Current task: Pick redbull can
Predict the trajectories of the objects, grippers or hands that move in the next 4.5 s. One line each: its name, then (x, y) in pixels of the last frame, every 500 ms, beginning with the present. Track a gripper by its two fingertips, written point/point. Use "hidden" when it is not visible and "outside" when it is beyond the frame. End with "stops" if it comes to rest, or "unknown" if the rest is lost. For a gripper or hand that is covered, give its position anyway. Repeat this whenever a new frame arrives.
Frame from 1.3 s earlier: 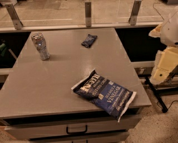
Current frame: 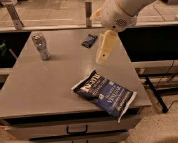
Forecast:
silver and blue Red Bull can: (41, 46) (41, 46) (41, 46) (41, 46) (41, 46) (41, 46) (41, 46) (43, 45) (43, 39) (43, 33)
robot gripper with yellow fingers: (99, 62)/(91, 18) (98, 61)/(91, 17) (81, 60)/(80, 20) (57, 58)/(64, 25) (40, 57)/(51, 28) (30, 56)/(44, 30) (28, 54)/(42, 32) (34, 48)/(43, 35) (36, 41)/(44, 30) (36, 36)/(44, 23)

